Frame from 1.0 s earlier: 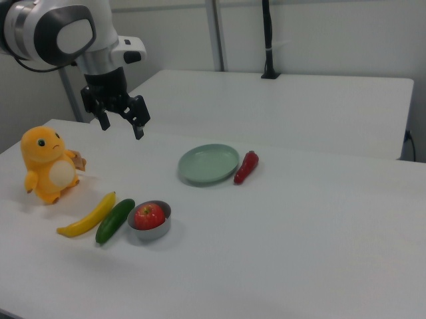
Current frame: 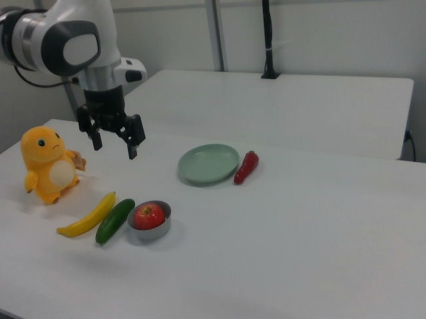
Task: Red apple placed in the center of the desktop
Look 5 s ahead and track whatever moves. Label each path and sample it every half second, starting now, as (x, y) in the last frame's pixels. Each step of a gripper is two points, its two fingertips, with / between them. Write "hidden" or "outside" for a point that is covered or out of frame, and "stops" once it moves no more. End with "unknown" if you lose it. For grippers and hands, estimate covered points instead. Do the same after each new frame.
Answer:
red apple: (149, 219) (149, 219) (149, 219) (149, 219) (147, 207) (144, 193) (141, 178) (170, 169) (195, 169) (205, 183) (216, 198)
gripper: (133, 157)/(101, 150) (134, 187)/(104, 180) (146, 205)/(117, 199) (162, 213)/(134, 209) (164, 219)/(139, 217) (164, 215)/(139, 213) (156, 180)/(130, 178) (175, 156)/(148, 150) (216, 176)/(188, 171) (233, 191)/(206, 188) (236, 206)/(210, 202)

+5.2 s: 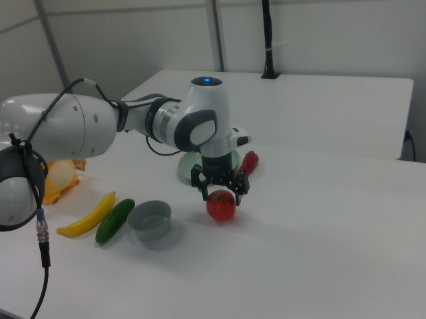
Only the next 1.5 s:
gripper: (238, 204)/(208, 200) (221, 165)/(192, 157) (160, 128)/(133, 116) (113, 130)/(86, 119)

